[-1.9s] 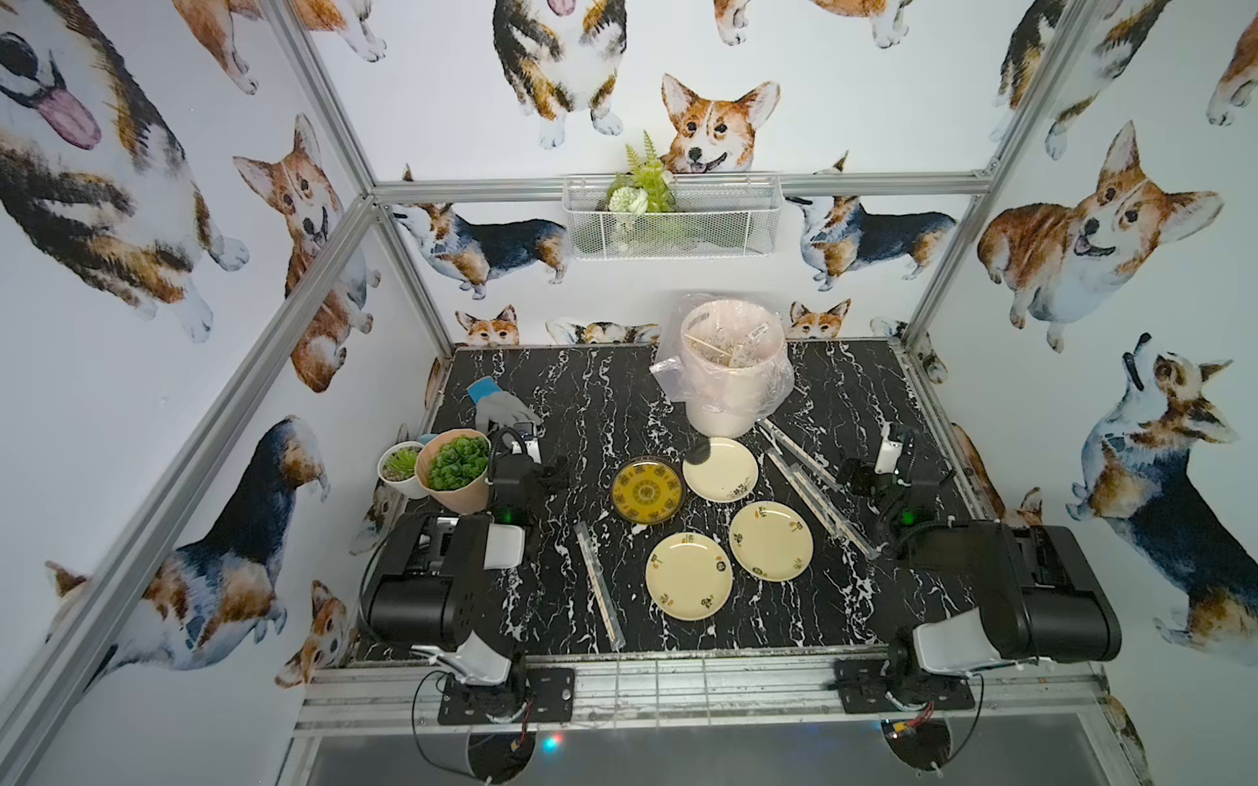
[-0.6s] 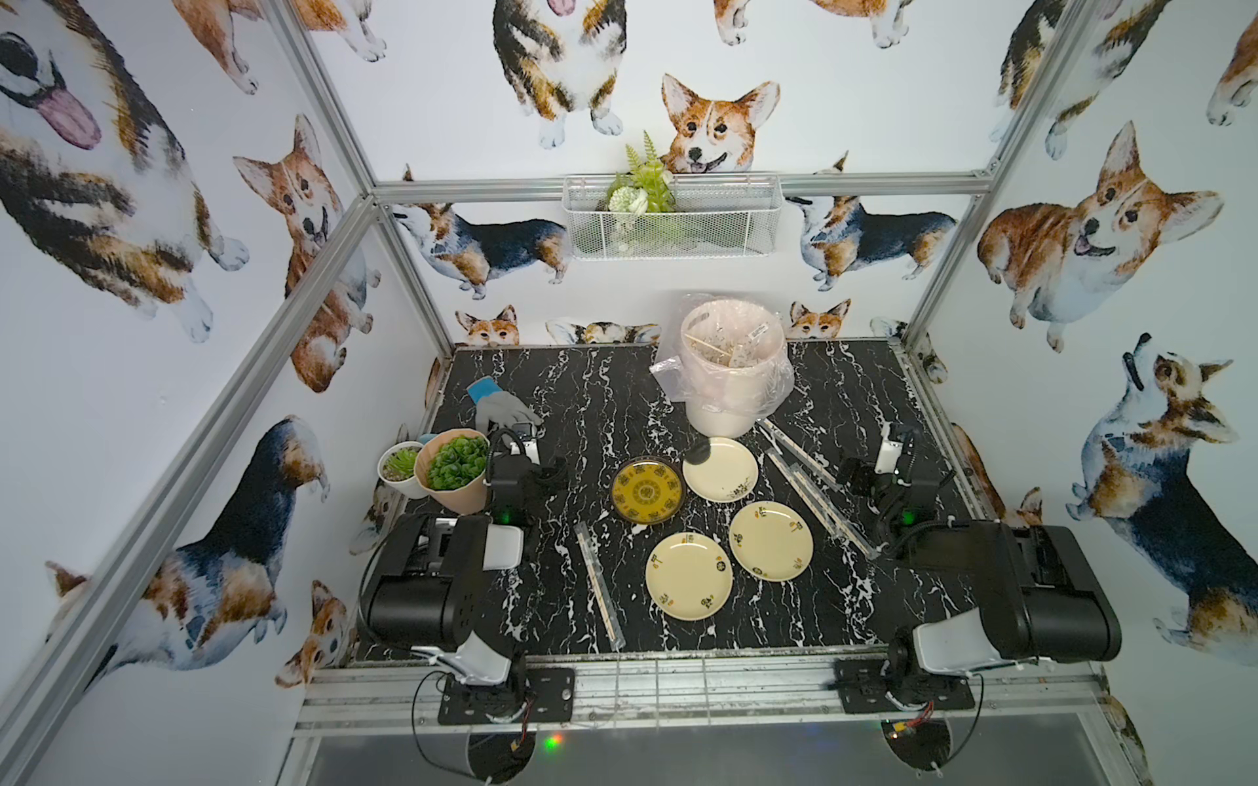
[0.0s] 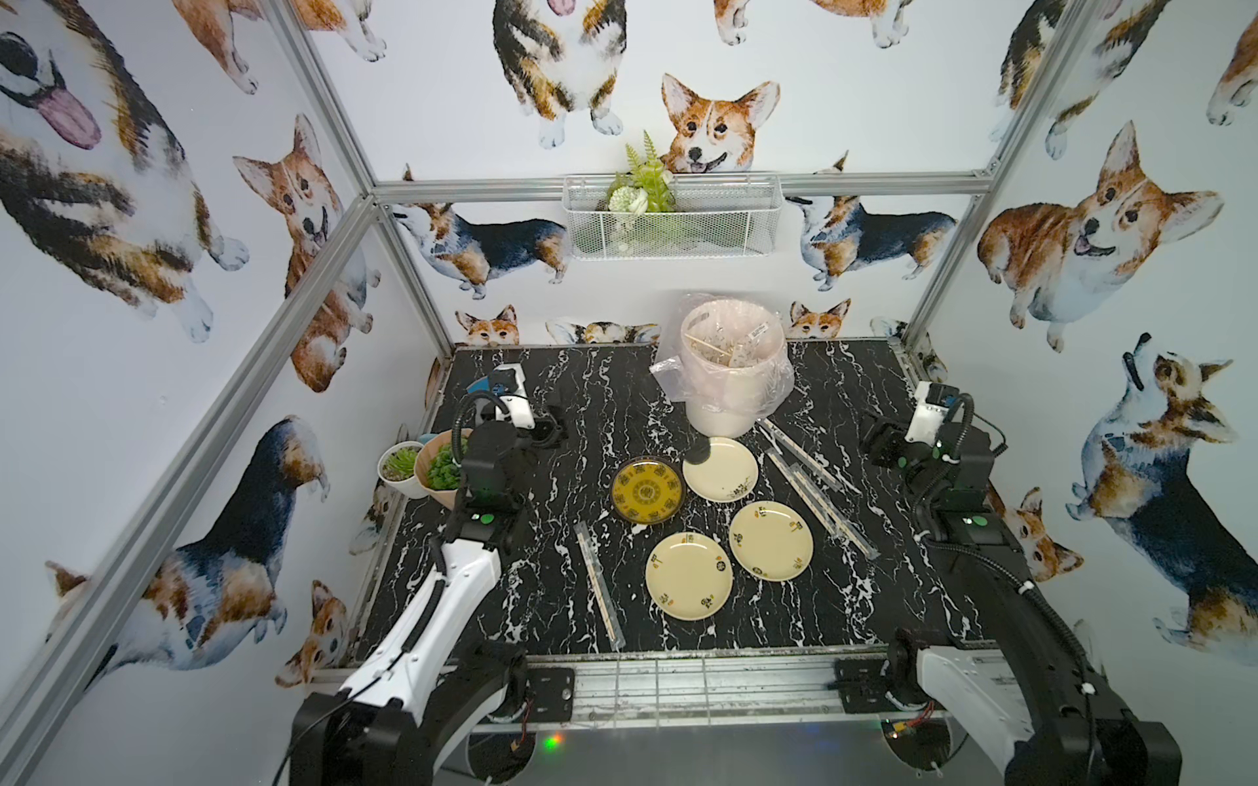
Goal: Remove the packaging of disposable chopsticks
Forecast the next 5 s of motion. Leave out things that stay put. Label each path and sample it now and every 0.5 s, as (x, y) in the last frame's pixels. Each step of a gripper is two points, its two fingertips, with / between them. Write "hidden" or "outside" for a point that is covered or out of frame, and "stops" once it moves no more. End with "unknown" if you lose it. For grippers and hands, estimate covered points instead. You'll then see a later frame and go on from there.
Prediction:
pair of wooden chopsticks: (600, 586) (600, 586) (600, 586) (600, 586) (601, 584) (605, 578) (611, 563) (616, 547) (666, 474) (741, 380) (751, 368)
clear plastic chopstick wrapper: (600, 586) (600, 586) (600, 586) (600, 586) (601, 584) (605, 578) (611, 563) (614, 545) (666, 472) (743, 375) (757, 362)
robot's left gripper: (520, 388)/(561, 386) (567, 403)/(606, 414) (468, 450)/(519, 445) (446, 461)/(500, 455) (420, 472)/(476, 460) (420, 472)/(476, 459) (429, 459)/(486, 448) (456, 438)/(511, 433) (528, 405)/(574, 413) (684, 392)/(699, 415) (715, 419)/(716, 422)
robot's right gripper: (858, 412)/(888, 418) (687, 509)/(703, 500) (610, 565)/(628, 550) (593, 586)/(611, 566) (595, 589)/(610, 570) (603, 582)/(611, 572) (613, 570)/(614, 569) (611, 550)/(611, 550) (642, 471)/(642, 471) (736, 383)/(737, 382) (741, 375)/(742, 375)

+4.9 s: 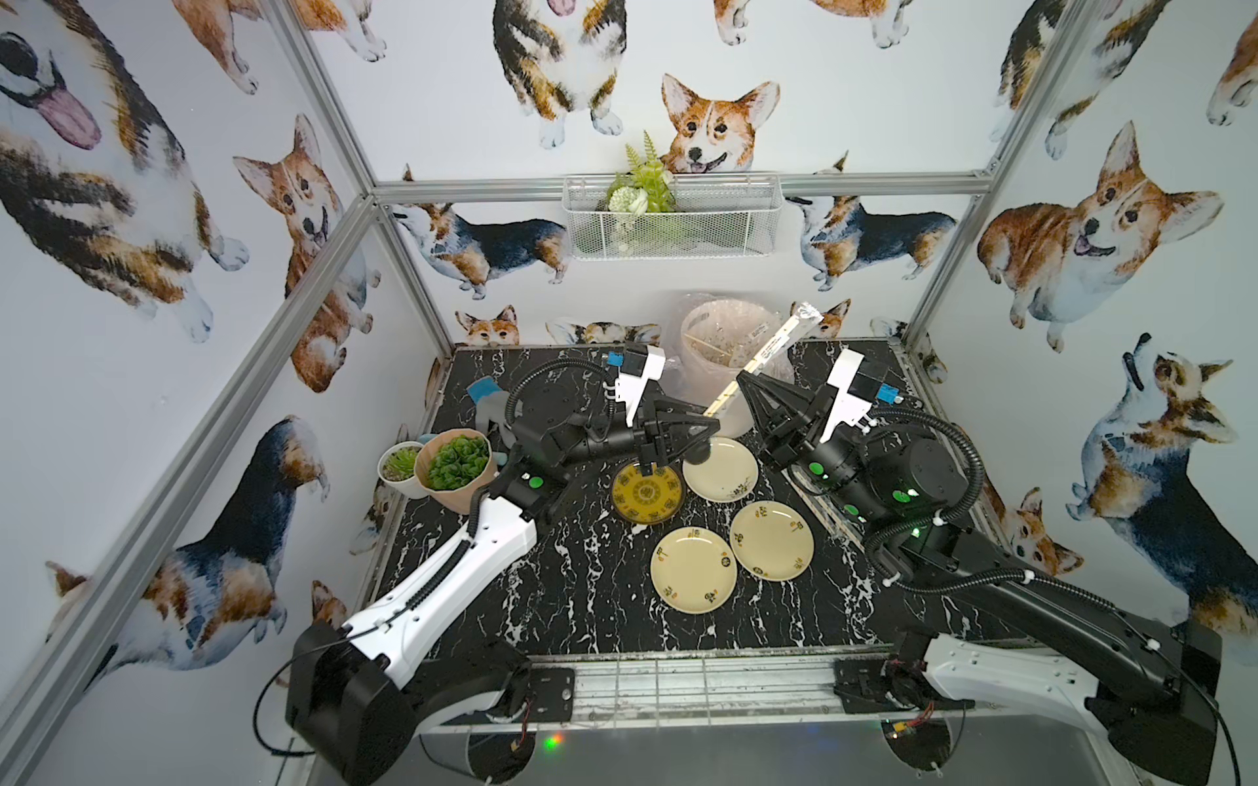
pair of wooden chopsticks: (751, 369) (749, 362) (691, 442) (672, 483) (676, 484) (675, 488) (672, 496) (671, 502) (672, 501) (677, 501) (690, 455)
clear plastic chopstick wrapper: (757, 364) (755, 356) (696, 440) (673, 483) (676, 484) (675, 488) (672, 496) (671, 502) (672, 501) (676, 501) (686, 453)
robot's left gripper: (714, 415)/(717, 423) (708, 421)/(709, 422) (640, 448)/(641, 449) (632, 482)/(631, 484) (629, 466)/(629, 468) (629, 471)/(629, 473) (629, 479)/(628, 481) (627, 486)/(626, 488) (628, 484)/(628, 485) (632, 476)/(632, 477) (642, 434)/(650, 482)
robot's right gripper: (741, 376)/(742, 375) (737, 394)/(754, 371) (789, 412)/(827, 382) (712, 462)/(727, 436) (711, 513)/(720, 491) (705, 517)/(708, 502) (703, 514)/(703, 505) (706, 515)/(704, 506) (706, 524)/(705, 522) (707, 532)/(707, 531) (715, 490)/(715, 490)

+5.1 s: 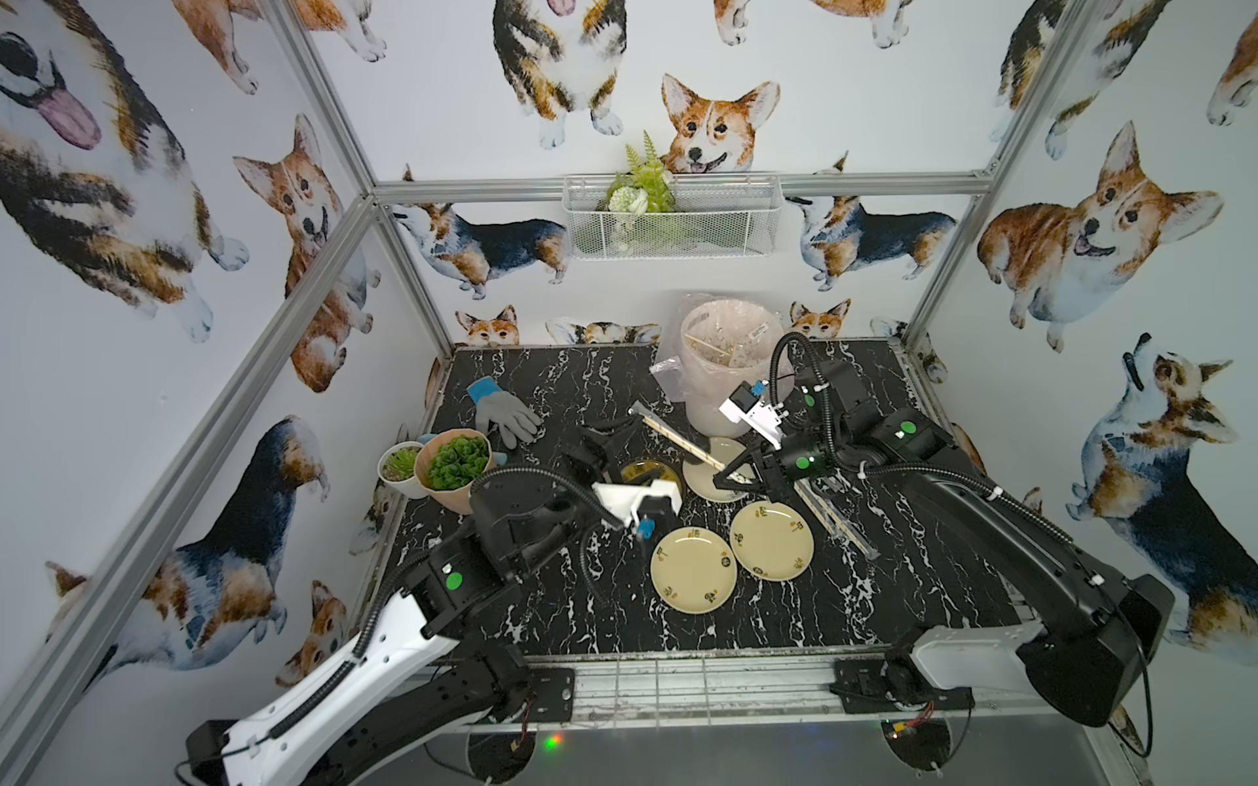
pair of wooden chopsticks: (692, 448) (725, 391) (723, 387) (715, 389) (708, 406) (704, 413) (706, 407) (706, 413) (704, 425) stops
clear plastic chopstick wrapper: (688, 446) (722, 387) (720, 382) (711, 383) (707, 400) (704, 408) (705, 401) (704, 408) (703, 419) stops
robot's left gripper: (640, 415)/(658, 467) (658, 360)/(690, 362) (716, 341)/(723, 340) (716, 342)/(717, 342) (717, 353)/(717, 353) (724, 382)/(724, 383) (723, 375)/(723, 376) (686, 345)/(692, 354) (691, 353)/(691, 353) (690, 360)/(690, 361) (682, 364)/(683, 364)
robot's right gripper: (717, 481)/(717, 480) (737, 422)/(738, 421) (730, 422)/(731, 422) (719, 426)/(720, 425) (720, 465)/(735, 428) (704, 480)/(704, 469) (694, 475)/(694, 474) (700, 481)/(700, 479) (702, 487)/(702, 486) stops

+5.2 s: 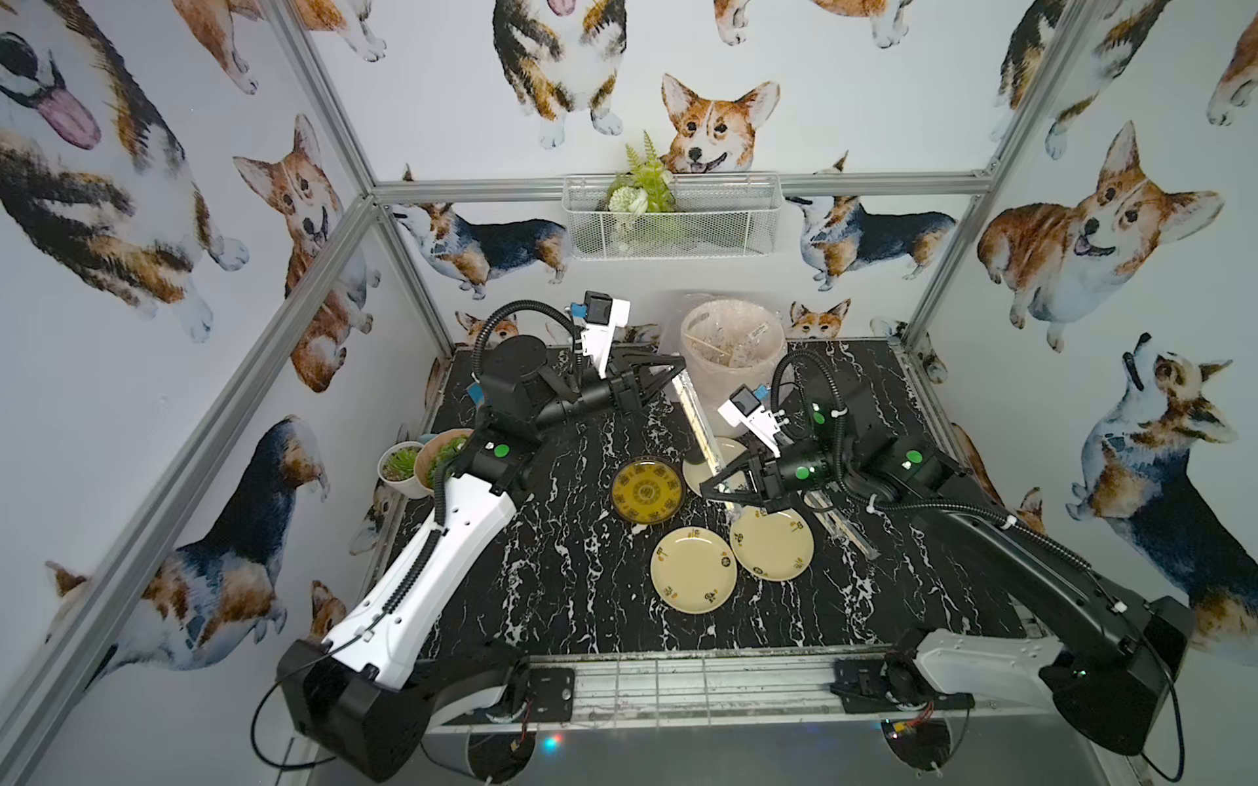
pair of wooden chopsticks: (702, 434) (690, 419) (688, 417) (692, 417) (696, 426) (695, 424) (694, 422) (704, 421) (723, 437) (741, 457) (743, 471)
clear plastic chopstick wrapper: (698, 428) (688, 413) (686, 411) (690, 409) (694, 417) (694, 414) (692, 413) (702, 409) (720, 419) (737, 430) (739, 436)
robot's left gripper: (682, 363)/(683, 364) (666, 341)/(668, 342) (670, 340)/(672, 340) (676, 344)/(692, 352) (665, 347)/(676, 352) (685, 346)/(685, 346) (682, 344)/(682, 344) (697, 347)/(697, 347) (712, 363)/(713, 363) (744, 388)/(744, 388) (745, 391)/(746, 391)
robot's right gripper: (703, 491)/(703, 490) (689, 465)/(689, 465) (684, 460)/(684, 460) (680, 462)/(680, 462) (687, 474)/(687, 474) (688, 474)/(688, 473) (687, 467)/(687, 467) (693, 462)/(694, 462) (724, 456)/(724, 456) (723, 443)/(724, 443) (720, 424)/(720, 424)

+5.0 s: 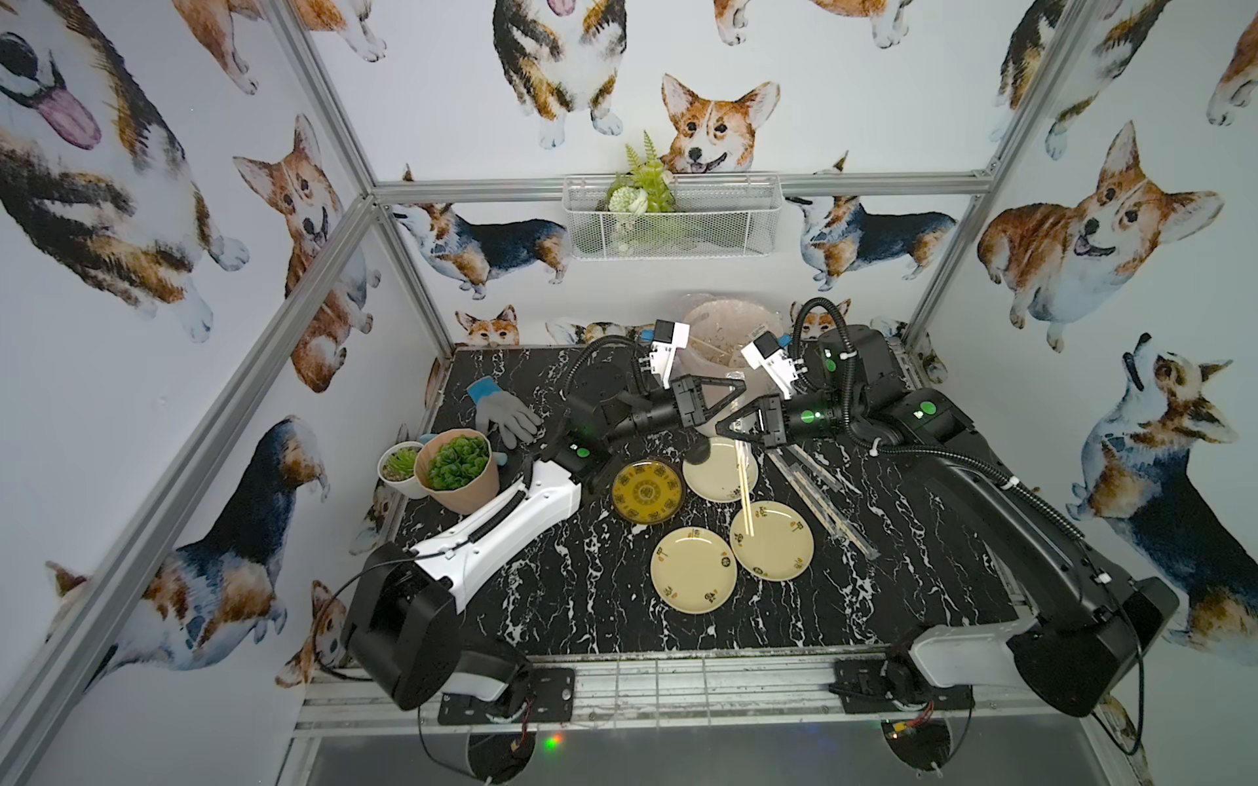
pair of wooden chopsticks: (743, 472) (722, 427) (737, 403) (736, 400) (734, 400) (730, 404) (724, 413) (720, 427) (716, 443) (713, 457) (703, 467)
clear plastic chopstick wrapper: (739, 436) (726, 393) (747, 367) (746, 366) (744, 366) (740, 368) (734, 376) (730, 392) (731, 404) (746, 376) (745, 357)
robot's left gripper: (746, 391)/(746, 391) (710, 311)/(714, 308) (709, 408)/(711, 414) (722, 427)/(723, 436) (721, 438)/(722, 442) (722, 436)/(724, 442) (726, 435)/(726, 435) (722, 444)/(723, 445) (716, 463)/(717, 464) (712, 480)/(712, 481) (700, 495)/(700, 496)
robot's right gripper: (720, 424)/(720, 424) (700, 415)/(701, 415) (723, 369)/(724, 369) (717, 371)/(718, 370) (719, 373)/(719, 372) (716, 373)/(717, 373) (712, 372)/(712, 372) (728, 361)/(736, 356) (737, 349)/(738, 349) (757, 311)/(758, 311) (771, 224)/(772, 224)

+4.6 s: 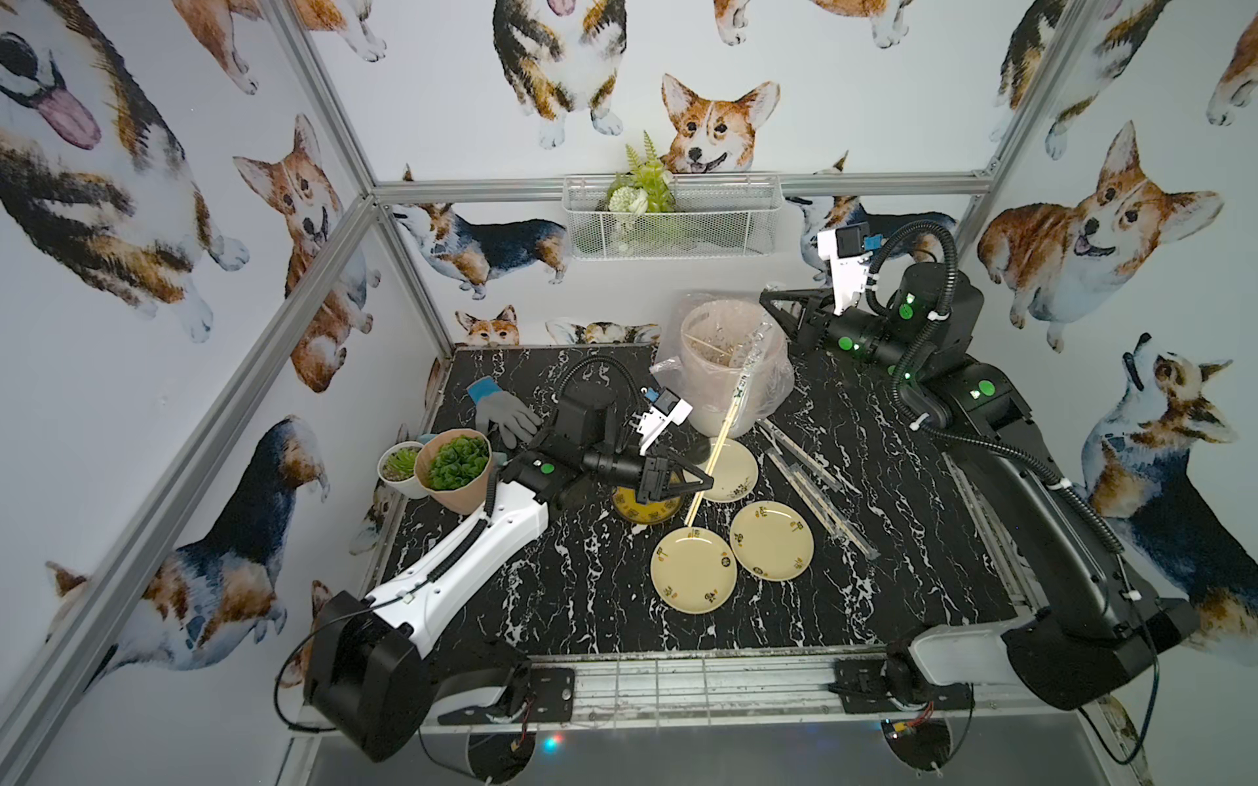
pair of wooden chopsticks: (712, 460) (701, 469) (690, 478) (684, 483) (685, 483) (686, 483) (686, 483) (683, 459) (675, 404) (672, 375) (675, 383)
robot's left gripper: (711, 482)/(711, 483) (696, 498)/(697, 499) (683, 504)/(684, 505) (681, 505)/(682, 506) (682, 505)/(683, 506) (682, 505)/(683, 506) (682, 505)/(683, 506) (684, 483)/(685, 484) (684, 406)/(685, 407) (684, 401)/(684, 402) (686, 411)/(687, 412)
robot's right gripper: (763, 297)/(763, 297) (767, 214)/(768, 214) (731, 256)/(732, 256) (711, 308)/(732, 297) (726, 349)/(751, 342) (754, 372)/(778, 370) (774, 386)/(798, 385) (800, 391)/(817, 391) (737, 410)/(746, 393) (693, 406)/(694, 390) (678, 397)/(678, 388)

